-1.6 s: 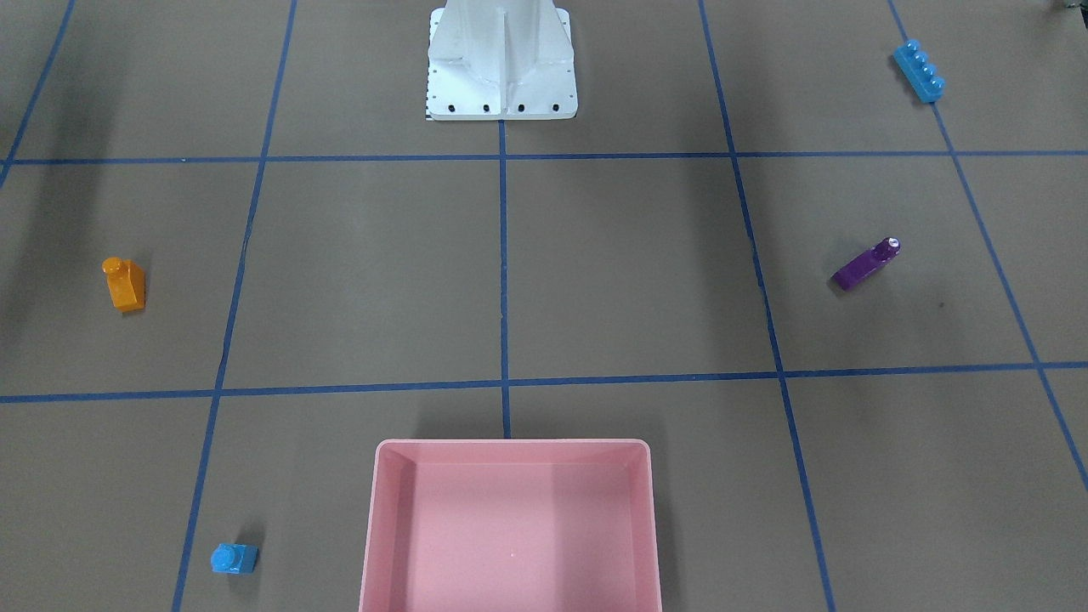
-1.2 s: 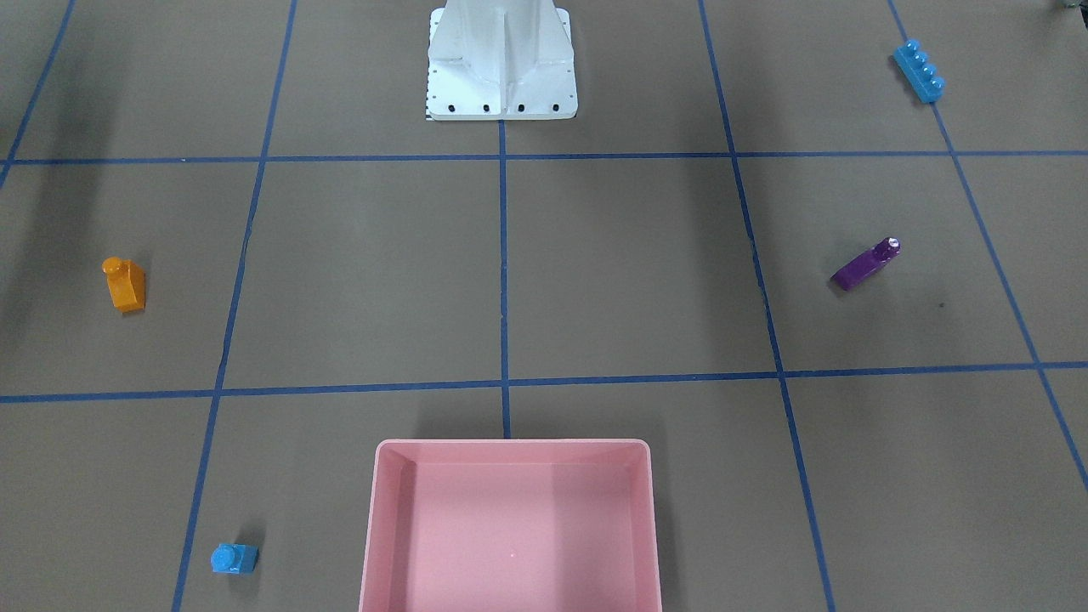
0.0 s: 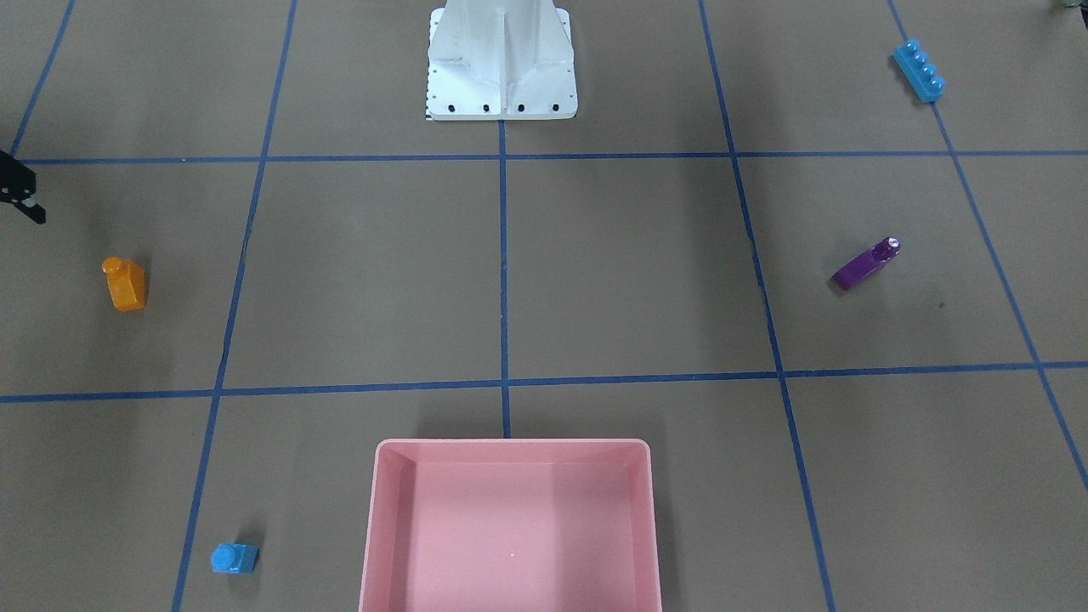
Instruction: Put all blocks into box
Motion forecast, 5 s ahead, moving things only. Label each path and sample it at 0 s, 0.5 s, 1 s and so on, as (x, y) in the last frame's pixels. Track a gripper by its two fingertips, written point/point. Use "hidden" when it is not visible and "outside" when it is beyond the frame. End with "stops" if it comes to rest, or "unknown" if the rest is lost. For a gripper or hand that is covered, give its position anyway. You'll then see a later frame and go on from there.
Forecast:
orange block: (124, 284) (124, 284) (124, 284) (126, 286) (128, 288) (182, 343) (261, 425) (331, 488) (395, 540) (406, 543) (412, 539)
robot's right gripper: (41, 221)/outside (138, 263)/(68, 277) (144, 275)/(79, 287) (150, 275)/(101, 285) (139, 278)/(115, 283) (177, 311)/(148, 317) (273, 399)/(240, 402) (352, 501)/(318, 503) (412, 535)/(381, 537) (433, 525)/(403, 528) (458, 520)/(383, 526)

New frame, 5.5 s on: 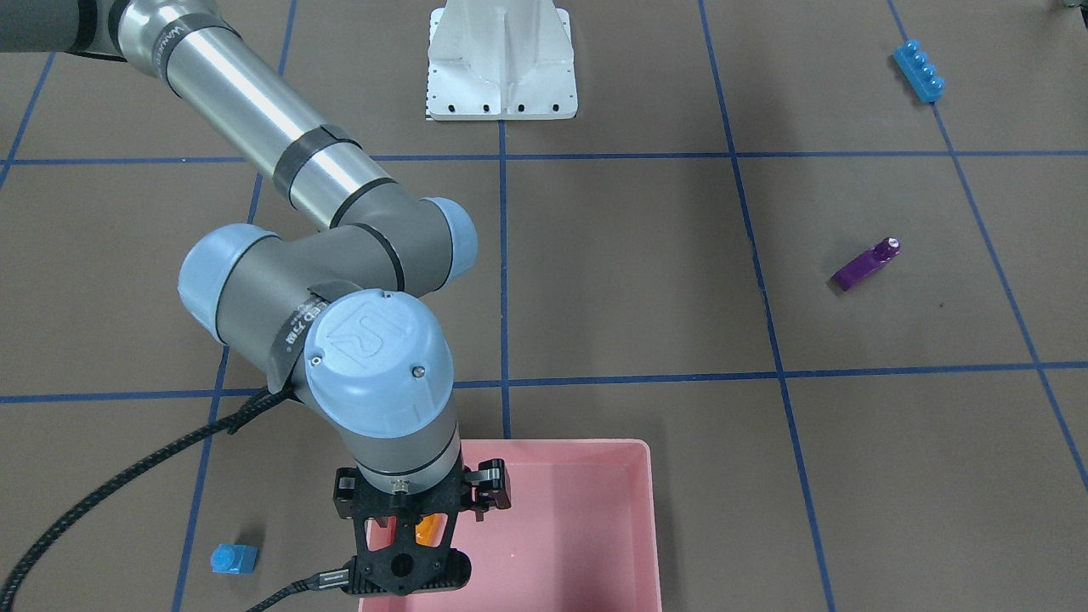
purple block: (865, 264) (865, 264) (865, 264) (865, 264) (865, 264) (865, 264) (865, 264) (869, 265) (871, 261) (872, 258) (803, 332)
robot's left gripper: outside outside/(1071, 136) (1035, 186)/(976, 154) (982, 211)/(928, 175) (954, 235)/(906, 196) (930, 259)/(886, 220) (912, 272)/(874, 236) (896, 266)/(876, 246) (892, 256)/(877, 242) (887, 243)/(866, 233) (841, 271)/(818, 267)
robot's right gripper: (474, 514)/(388, 520) (397, 438)/(301, 444) (257, 326)/(165, 336) (184, 245)/(95, 254) (150, 211)/(66, 220) (145, 206)/(64, 217) (145, 206)/(64, 217) (145, 207)/(64, 218) (148, 209)/(67, 220) (157, 228)/(76, 240) (174, 253)/(93, 266)

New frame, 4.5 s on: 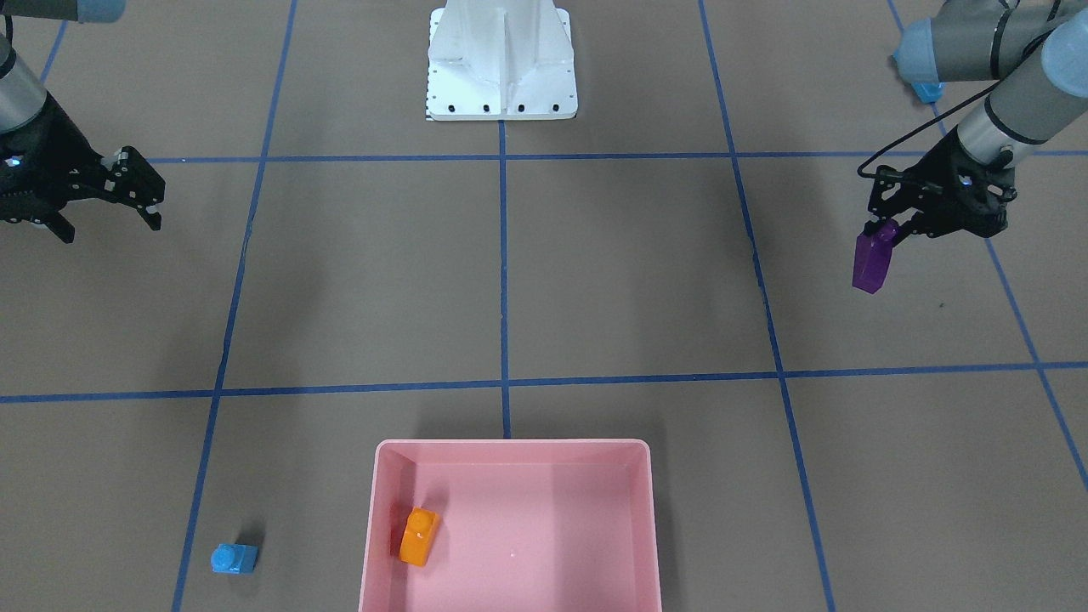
purple block: (874, 257) (805, 331) (736, 405) (668, 476) (607, 524) (590, 523) (575, 518) stops
robot's left gripper: (888, 243)/(867, 233) (842, 270)/(819, 266) (781, 349)/(754, 348) (678, 434)/(648, 435) (619, 485)/(590, 485) (616, 480)/(552, 478) (679, 406)/(603, 397) (819, 304)/(751, 285) (841, 276)/(773, 256) stops
robot's right gripper: (157, 227)/(76, 239) (174, 253)/(93, 265) (185, 268)/(103, 281) (190, 287)/(107, 300) (191, 295)/(109, 308) (191, 307)/(109, 320) (203, 381)/(119, 398) (214, 465)/(130, 488) (229, 525)/(150, 536) (258, 542)/(187, 541) (261, 547)/(208, 546)

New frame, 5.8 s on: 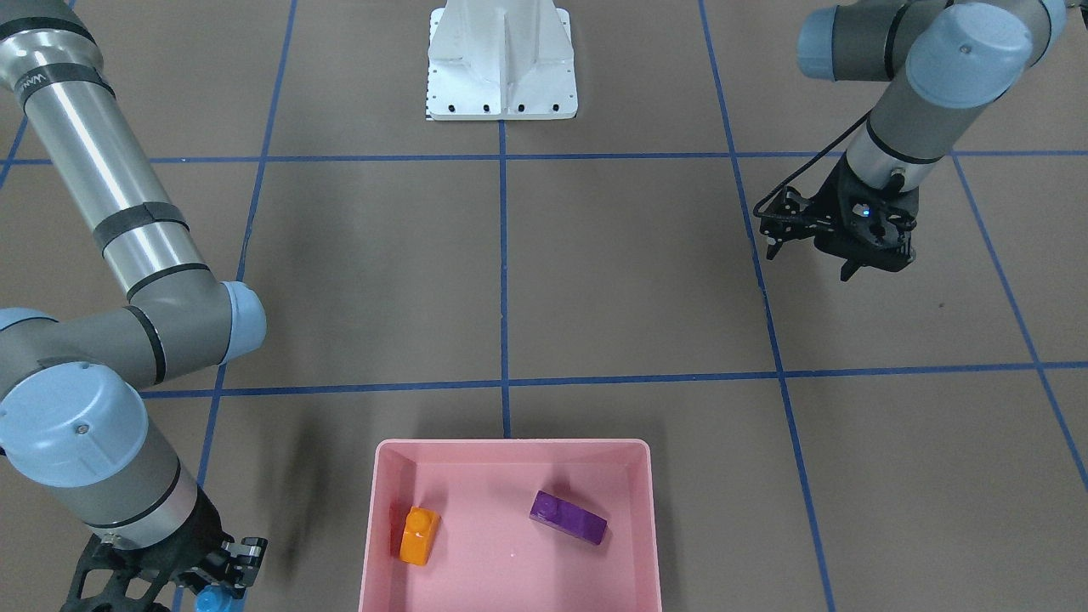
small blue block: (218, 600) hidden hidden hidden hidden hidden (488, 498) stops
robot's left gripper: (839, 276)/(772, 256) (842, 272)/(774, 253) (841, 268)/(773, 251) (835, 263)/(768, 245) (834, 261)/(767, 243) (867, 232)/(800, 216) (945, 174)/(879, 165) (1006, 124)/(948, 119) (1024, 85)/(975, 86) (1009, 92)/(965, 92) (992, 101)/(951, 99)
robot's right gripper: (240, 591)/(209, 591) (314, 592)/(279, 589) (459, 534)/(427, 529) (511, 506)/(482, 503) (536, 498)/(470, 491) (543, 477)/(460, 469) (476, 384)/(390, 382) (351, 267)/(268, 271) (273, 198)/(191, 200) (257, 177)/(179, 181) (237, 168)/(159, 175)

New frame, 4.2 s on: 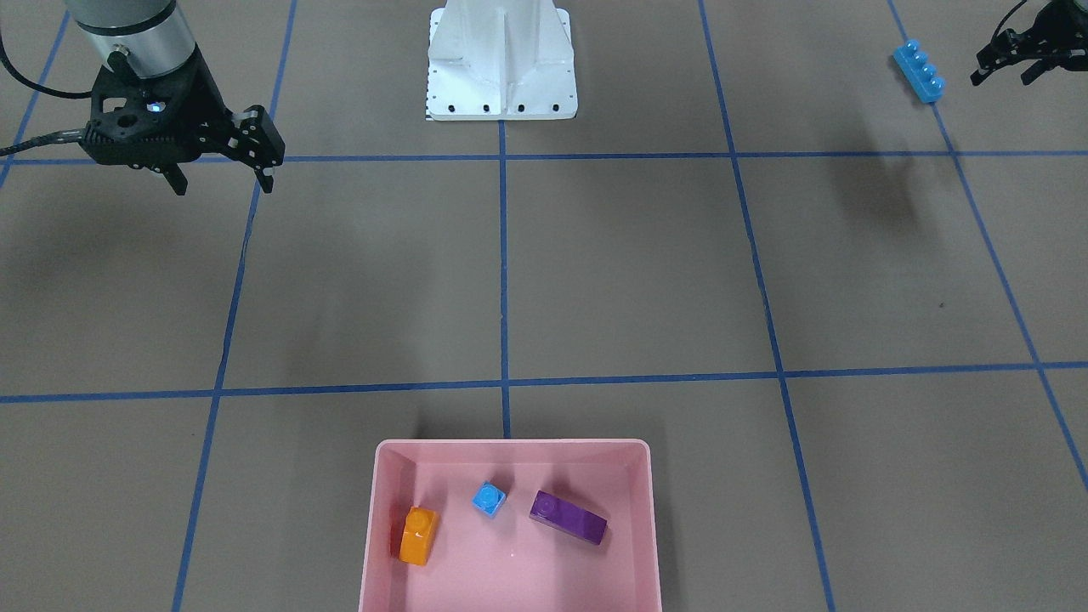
long blue studded block: (918, 70) (918, 70) (918, 70) (918, 70) (918, 70) (918, 70) (918, 70) (921, 69) (903, 79) (860, 102) (817, 124)
robot's left gripper: (1021, 82)/(975, 82) (1002, 100)/(959, 99) (983, 100)/(941, 98) (964, 94)/(922, 91) (957, 89)/(915, 84) (950, 85)/(913, 80) (949, 84)/(916, 79) (939, 84)/(921, 81) (925, 73)/(909, 70) (876, 80)/(861, 78) (832, 137)/(819, 135)
robot's right gripper: (267, 189)/(188, 191) (245, 172)/(167, 178) stops

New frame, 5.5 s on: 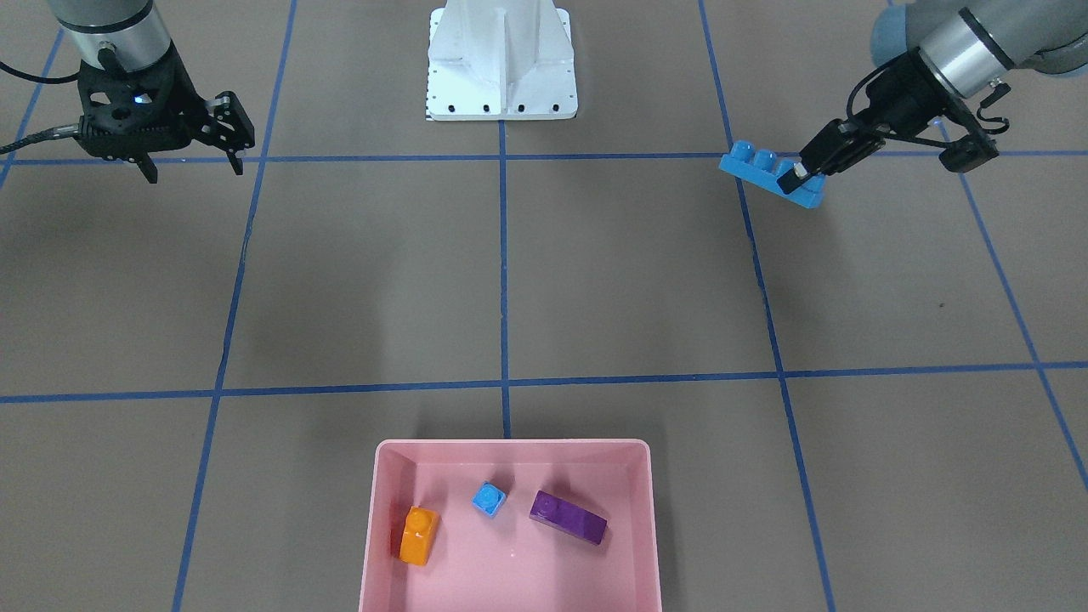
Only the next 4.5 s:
long blue studded block: (772, 175) (687, 275) (636, 373) (593, 471) (561, 551) (568, 571) (576, 592) stops
robot's left gripper: (790, 191)/(779, 191) (716, 278)/(707, 288) (628, 436)/(624, 461) (593, 502)/(590, 529) (583, 529)/(583, 555) (553, 499)/(543, 543) (556, 387)/(519, 442) (673, 278)/(618, 307) (805, 225)/(744, 233) (892, 226)/(826, 220)
robot's right gripper: (238, 172)/(159, 180) (236, 173)/(157, 181) (215, 182)/(133, 192) (170, 197)/(86, 210) (139, 195)/(54, 211) (131, 196)/(46, 212) (95, 190)/(9, 208) (48, 181)/outside outside outside

